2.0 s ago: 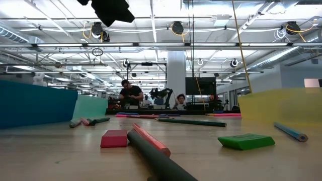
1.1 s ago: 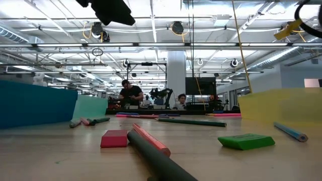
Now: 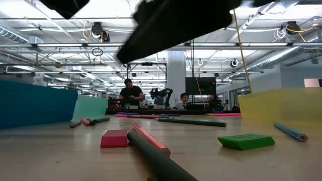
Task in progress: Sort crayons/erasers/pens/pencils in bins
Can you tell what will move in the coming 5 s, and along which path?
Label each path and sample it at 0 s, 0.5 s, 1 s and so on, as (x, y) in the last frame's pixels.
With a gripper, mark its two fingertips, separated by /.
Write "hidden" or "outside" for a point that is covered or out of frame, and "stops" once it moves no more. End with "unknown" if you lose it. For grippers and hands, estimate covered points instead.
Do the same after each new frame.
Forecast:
green eraser: (247, 141) (289, 144) (304, 145) (302, 130) (275, 94) (249, 58) hidden (167, 6) (163, 15) (158, 24) (157, 25)
robot's left gripper: (75, 13)/outside (48, 22)/(23, 5) (60, 24)/(41, 10) (64, 19)/(46, 3) (70, 18)/(55, 3) (78, 60)/(66, 53) (114, 22)/(109, 14) (133, 14)/outside (153, 31)/(157, 7) (153, 30)/(156, 19) (155, 25)/(156, 22)
robot's right gripper: (128, 53)/(116, 60) (266, 144)/(218, 136) outside/(286, 90) outside/(274, 143) outside/(301, 166) (249, 51)/(233, 52) outside (162, 5)/(160, 3) (157, 17)/(155, 14) (153, 22)/(153, 19) (153, 22)/(153, 20)

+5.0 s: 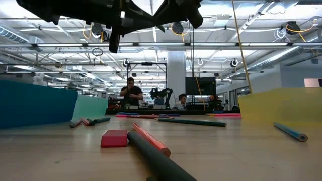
green eraser: (157, 25) (143, 26) (91, 64) hidden hidden hidden hidden hidden hidden hidden hidden
robot's left gripper: (155, 25)/(156, 22) (141, 26)/(142, 25) (90, 62)/(90, 62) (76, 93)/(77, 93) (75, 106)/(80, 107) (73, 84)/(81, 85) (94, 66)/(99, 63) (126, 63)/(130, 57) (135, 67)/(139, 61) (132, 72)/(136, 66) (134, 73)/(138, 68)
robot's right gripper: (153, 22)/(153, 20) (155, 3)/outside (161, 6)/(164, 7) (165, 8)/(167, 12) (174, 38)/(171, 41) (171, 47)/(170, 48) (181, 70)/(182, 69) (185, 83)/(184, 82) (179, 94)/(181, 94) (173, 115)/(174, 115) (180, 122)/(179, 120)

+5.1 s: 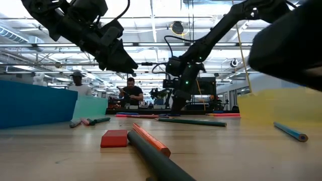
blue eraser: (173, 115) (175, 104) (160, 73) (141, 58) (127, 61) (113, 65) hidden hidden hidden hidden hidden
robot's left gripper: (134, 72)/(138, 67) (125, 86)/(130, 78) (135, 71)/(140, 57) (139, 58)/(142, 43) (141, 45)/(141, 44) (110, 63)/(111, 63) (78, 97)/(79, 97) (71, 111)/(77, 111) (72, 94)/(82, 93) (79, 86)/(88, 84) (87, 82)/(96, 79)
robot's right gripper: (181, 123)/(180, 121) (183, 117)/(182, 116) (160, 68)/(159, 67) (143, 46)/(143, 45) (142, 45)/(142, 44) (150, 49)/(149, 43) (157, 70)/(158, 67) (162, 79)/(164, 77) (164, 103)/(161, 101) (167, 116)/(159, 114) (177, 119)/(172, 118)

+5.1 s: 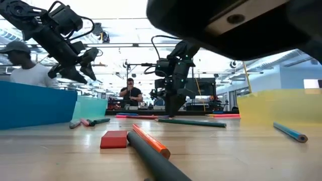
purple eraser: (168, 116) (172, 115) (160, 95) (142, 60) (134, 44) (128, 47) (107, 66) hidden hidden hidden hidden
robot's left gripper: (88, 82)/(97, 78) (92, 80)/(100, 76) (101, 75)/(108, 69) (124, 55)/(128, 41) (129, 50)/(132, 40) (131, 42)/(131, 41) (95, 72)/(95, 72) (91, 101)/(92, 101) (91, 107)/(96, 108) (69, 70)/(74, 68) outside
robot's right gripper: (179, 118)/(175, 118) (176, 117)/(174, 116) (158, 93)/(157, 92) (135, 48)/(134, 46) (133, 43)/(132, 41) (130, 41)/(130, 39) (136, 37)/(135, 34) (133, 34)/(134, 32) (138, 37)/(139, 36) (138, 21)/(136, 21) outside

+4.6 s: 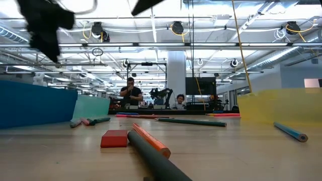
pink eraser: hidden hidden hidden hidden hidden hidden hidden hidden (86, 125) (87, 134) (87, 134)
robot's left gripper: (57, 62)/(59, 56) outside outside outside outside outside outside outside (118, 19)/(117, 19) (112, 29)/(110, 27) (94, 13)/(93, 10)
robot's right gripper: (134, 14)/(133, 15) outside outside outside outside outside outside outside (114, 14)/(123, 12) (134, 41)/(126, 44) (99, 77)/(79, 81)

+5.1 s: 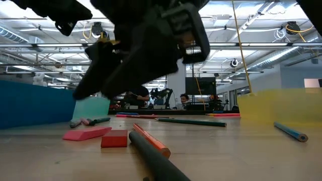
pink eraser: (87, 134) (86, 134) (86, 133) (91, 115) (115, 48) (126, 23) (125, 20) (117, 33) (91, 69) hidden hidden
red eraser: (114, 139) (122, 132) (127, 129) stops
robot's left gripper: (92, 16)/(90, 13) (90, 22)/(89, 20) (92, 23)/(90, 20) (94, 31)/(94, 27) (103, 35)/(102, 19) (121, 28)/(120, 11) (124, 26)/(124, 15) (124, 28)/(124, 27) (88, 71)/(88, 71) (79, 101)/(80, 101) (85, 104)/(86, 104)
robot's right gripper: (104, 94)/(80, 96) (93, 132)/(75, 126) (105, 156)/(94, 151) (96, 127)/(92, 124) (115, 39)/(114, 37) (121, 22)/(121, 19) (119, 19)/(119, 16) (112, 9)/(114, 3) (124, 25)/(129, 23) (131, 52)/(124, 59) (126, 51)/(118, 60)

